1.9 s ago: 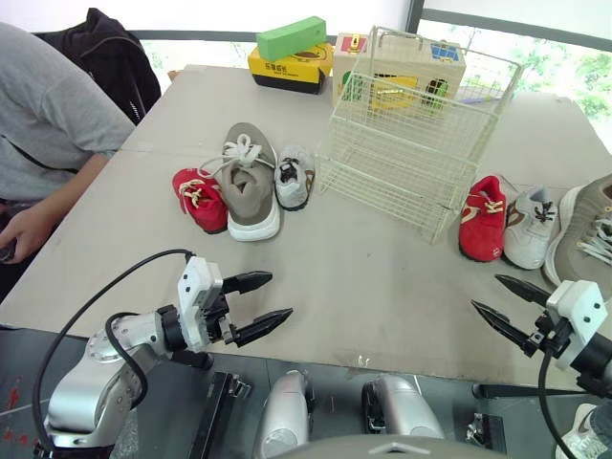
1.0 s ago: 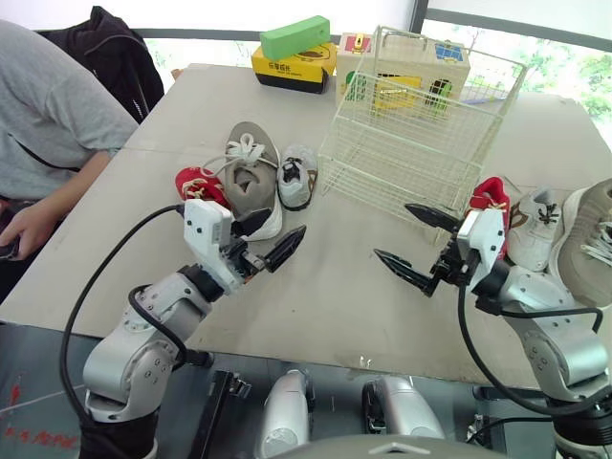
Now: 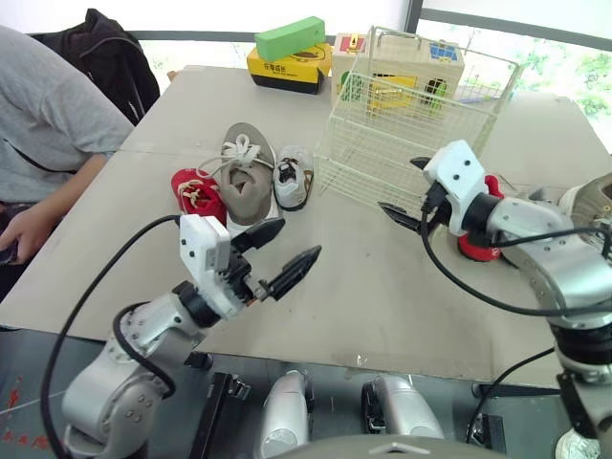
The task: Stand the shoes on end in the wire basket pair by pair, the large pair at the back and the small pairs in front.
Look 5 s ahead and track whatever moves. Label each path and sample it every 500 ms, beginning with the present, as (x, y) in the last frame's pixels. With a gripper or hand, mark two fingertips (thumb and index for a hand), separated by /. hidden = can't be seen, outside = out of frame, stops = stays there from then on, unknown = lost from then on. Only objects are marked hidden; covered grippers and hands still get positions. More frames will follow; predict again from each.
cream wire basket: (412, 134) (403, 126) (399, 134) (396, 141) (392, 144) (393, 147) (398, 149) stops
large grey sneaker: (247, 182) (247, 182) (247, 182) (247, 182) (247, 182) (251, 181) (257, 181) (264, 180) (260, 182) (264, 183) (264, 186)
left gripper: (285, 221)/(321, 247) (317, 233)/(356, 281) (297, 237)/(330, 282) (284, 237)/(314, 278) (283, 238)/(314, 279) (271, 227)/(303, 258) (252, 207)/(285, 224) (232, 187)/(268, 189) (225, 190)/(260, 192) (241, 190)/(279, 192) (251, 190)/(289, 190)
right gripper: (410, 161)/(378, 203) (415, 188)/(402, 207) (417, 201)/(410, 218) (415, 209)/(408, 227) (409, 214)/(402, 234) (404, 213)/(394, 243) (401, 207)/(386, 254) (398, 201)/(378, 264) (391, 208)/(373, 271) stops
human hand on the right: (0, 247)/(10, 265) (0, 248)/(11, 266) (0, 249)/(11, 267) (0, 249)/(11, 267) (0, 251)/(13, 268) (4, 249)/(18, 266) (12, 244)/(27, 260) (19, 239)/(35, 255) (8, 240)/(21, 257) (5, 234)/(10, 252) (0, 240)/(5, 256)

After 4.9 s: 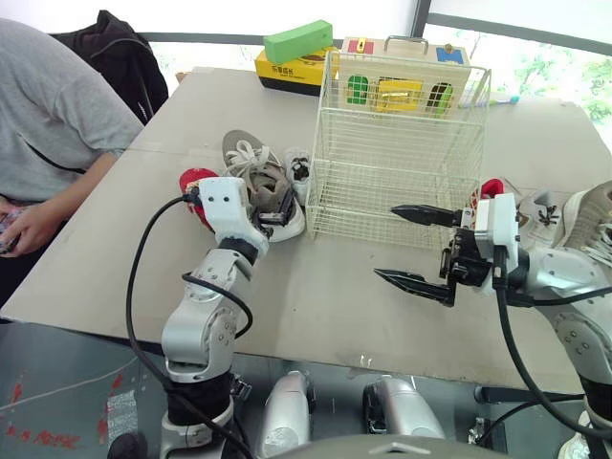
large grey sneaker: (263, 186) (266, 184) (314, 164) (391, 132) (469, 100) (435, 79) (401, 57) (389, 44) (383, 34) (359, 19) (377, 28)
left gripper: (251, 188)/(292, 188) (253, 196)/(279, 197) (283, 182)/(294, 191) (330, 154)/(329, 176) (377, 126)/(363, 161) (376, 109)/(373, 127) (375, 91)/(382, 94) (365, 72)/(375, 70) (343, 45)/(352, 46) (316, 0)/(326, 0) (337, 9)/(348, 13)
right gripper: (390, 209)/(374, 271) (389, 209)/(373, 271) (415, 179)/(402, 228) (459, 128)/(450, 156) (502, 77)/(498, 84) (482, 55)/(477, 63) (462, 34)/(455, 42) (462, 30)/(443, 41) (478, 46)/(441, 66) (500, 94)/(455, 129) (516, 107)/(466, 147)

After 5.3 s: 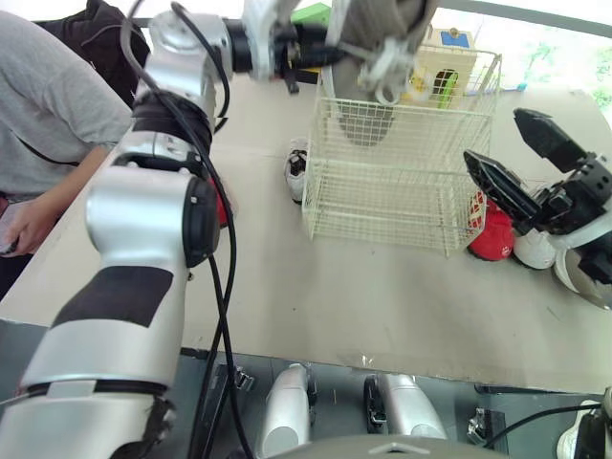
cream wire basket: (400, 147) (390, 150) (383, 149) (383, 150) (385, 151) (382, 152) (382, 152) (382, 152) (378, 152) (367, 152) (377, 151)
large grey sneaker: (376, 53) (383, 66) (377, 78) (374, 83) (377, 84) (373, 86) (372, 86) (372, 86) (368, 86) (355, 84) (365, 84)
large grey sneaker: (595, 241) (590, 238) (589, 237) (589, 237) (589, 237) (589, 237) (589, 237) (590, 236) (579, 196) (521, 41) (466, 18)
small white shoe: (300, 172) (291, 174) (287, 175) (289, 174) (291, 175) (290, 177) (290, 177) (290, 177) (287, 177) (278, 179) (285, 178)
small white shoe: (539, 226) (534, 224) (533, 224) (534, 224) (536, 224) (533, 224) (533, 224) (531, 223) (527, 221) (516, 216) hidden
left gripper: (335, 35)/(347, 54) (336, 70)/(346, 91) (322, 43)/(336, 67) (329, 43)/(339, 48) (362, 143)/(375, 164) (364, 229)/(375, 277) (369, 244)/(381, 301) (375, 245)/(386, 303) (370, 241)/(383, 296) (315, 218)/(342, 255) (285, 224)/(312, 262)
right gripper: (514, 111)/(464, 152) (509, 124)/(460, 164) (504, 130)/(456, 168) (509, 134)/(462, 166) (523, 142)/(475, 168) outside (602, 221)/(596, 230) (606, 220)/(600, 229) (596, 179)/(589, 187) (546, 9)/(539, 16) (496, 7)/(489, 12)
human hand on the right: (6, 241)/(7, 256) (1, 247)/(5, 261) (0, 250)/(4, 263) (4, 248)/(8, 262) (9, 246)/(13, 260) (6, 251)/(12, 264) (10, 250)/(14, 263) (7, 251)/(12, 265) (2, 256)/(8, 269) (1, 266)/(5, 279) (4, 259)/(11, 273)

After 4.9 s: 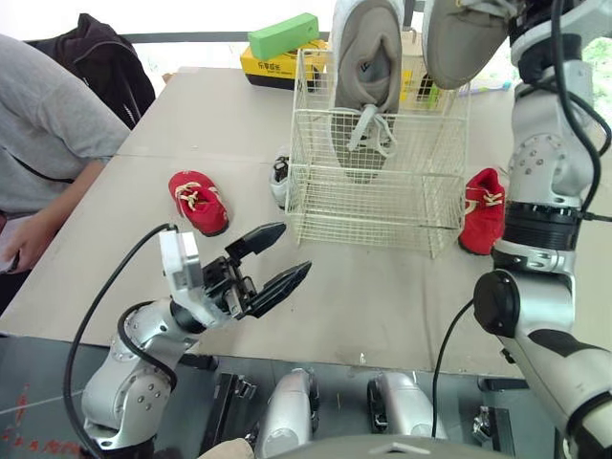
large grey sneaker: (366, 84) (360, 85) (355, 87) (349, 88) (349, 88) (349, 88) (357, 86) (361, 85) stops
large grey sneaker: (469, 14) (454, 35) (439, 56) (424, 77) (424, 77) (424, 75) (430, 75) (435, 75) (441, 75) stops
small white shoe: (286, 178) (283, 179) (280, 181) (276, 183) (276, 183) (276, 183) (280, 182) (281, 179) (260, 144) (273, 109) (387, 210)
small white shoe: hidden hidden hidden (517, 220) (517, 220) (517, 220) hidden hidden hidden (530, 226) (528, 225)
left gripper: (286, 225)/(312, 263) (283, 220)/(311, 256) (280, 215)/(310, 250) (277, 210)/(309, 243) (277, 211)/(308, 244) (260, 213)/(293, 240) (198, 204)/(238, 201) (240, 194)/(266, 194) (245, 163)/(261, 162) (236, 130)/(245, 136) (314, 185)/(315, 213)
right gripper: (501, 0)/(494, 5) (477, 34)/(467, 41) (454, 69)/(440, 77) (430, 103)/(413, 113) (440, 101)/(411, 109) (467, 110)/(421, 132) (411, 174)/(384, 224) (411, 184)/(383, 237) (414, 174)/(382, 230) (412, 135)/(383, 199) (404, 159)/(390, 214)
human hand on the right: (5, 258)/(11, 273) (3, 261)/(8, 276) (2, 263)/(4, 279) (0, 266)/(0, 282) (0, 268)/(0, 283) (0, 267)/(0, 281) (0, 260)/(2, 276) (0, 255)/(3, 273) (0, 252)/(4, 269) stops

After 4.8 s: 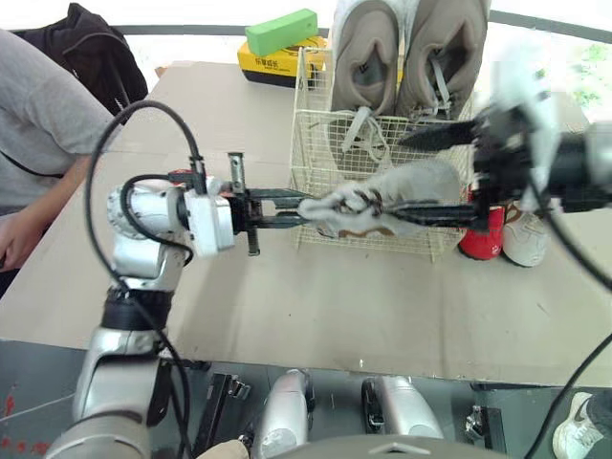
cream wire basket: (381, 152) (381, 152) (382, 152) (384, 152) (384, 152) (385, 152) (388, 152) (393, 153) (395, 153) (390, 152) (387, 152)
large grey sneaker: (364, 82) (364, 82) (368, 83) (372, 83) (372, 83) (373, 83) (376, 83) (382, 83) (384, 83) (380, 83) (375, 83)
large grey sneaker: (441, 73) (441, 73) (443, 73) (447, 75) (447, 75) (447, 75) (451, 75) (457, 75) (459, 76) (454, 75) (449, 75)
small white shoe: (381, 201) (397, 223) (391, 208) (375, 175) (374, 171) (368, 167) (361, 145) (355, 111) (349, 118) (350, 139) (351, 151)
small white shoe: (528, 225) (528, 225) (529, 226) (531, 227) (531, 227) (531, 227) (533, 227) (539, 230) (541, 230) (537, 229) (534, 227)
left gripper: (314, 199)/(312, 219) (316, 165)/(319, 205) (324, 172)/(332, 200) (335, 198)/(345, 198) (340, 189)/(351, 188) (344, 180)/(355, 182) (337, 154)/(347, 162) (332, 113)/(342, 130) (326, 115)/(334, 135) (325, 125)/(330, 150) (296, 99)/(305, 142)
right gripper: (399, 142)/(383, 210) (412, 185)/(401, 219) (410, 188)/(398, 205) (402, 166)/(386, 180) (401, 163)/(384, 176) (400, 156)/(380, 173) (416, 147)/(389, 174) (443, 165)/(411, 204) (490, 189)/(455, 228) (511, 206)/(476, 246) (500, 209)/(465, 249)
human hand on the right: (0, 257)/(6, 269) (0, 256)/(4, 268) (0, 255)/(5, 267) (0, 253)/(6, 265) (0, 253)/(6, 265) (0, 253)/(6, 264) (1, 250)/(8, 261) (5, 245)/(13, 258) (7, 243)/(14, 256) (4, 245)/(12, 258) (1, 248)/(10, 261)

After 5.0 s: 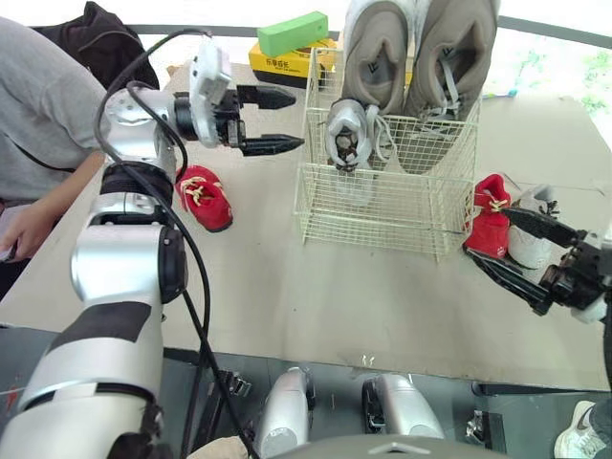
cream wire basket: (387, 152) (384, 152) (384, 152) (379, 152) (373, 153) (369, 153) (370, 153) stops
large grey sneaker: (375, 83) (370, 85) (370, 85) (363, 85) (356, 85) (351, 85) (352, 86) (353, 87) (354, 87) stops
large grey sneaker: (449, 75) (444, 75) (444, 75) (436, 74) (429, 73) (423, 72) (424, 72) (425, 72) (426, 73) stops
small white shoe: (351, 151) (348, 151) (348, 151) (342, 151) (336, 152) (331, 152) (332, 153) (333, 154) stops
small white shoe: (534, 227) (531, 226) (531, 225) (548, 167) (565, 109) (567, 68) (511, 98) (455, 128) (420, 147) stops
left gripper: (296, 99)/(305, 142) (348, 151)/(344, 198) (382, 217)/(393, 271) (379, 216)/(391, 268) (375, 216)/(389, 266) (367, 214)/(384, 262) (344, 209)/(365, 250) (321, 204)/(347, 239) (301, 208)/(328, 241) (278, 218)/(304, 247) (193, 208)/(229, 206)
right gripper: (500, 209)/(465, 249) (546, 186)/(506, 206) (530, 211)/(522, 216) outside outside outside outside outside (440, 157)/(419, 175) (438, 172)/(396, 204) (418, 185)/(387, 235)
human hand on the right: (1, 248)/(10, 261) (4, 251)/(11, 263) (7, 251)/(11, 264) (4, 256)/(9, 272) (2, 261)/(6, 280) (0, 266)/(4, 286) (0, 265)/(6, 285) (0, 265)/(8, 284) (0, 266)/(7, 285) (0, 267)/(3, 287) (0, 258)/(2, 282)

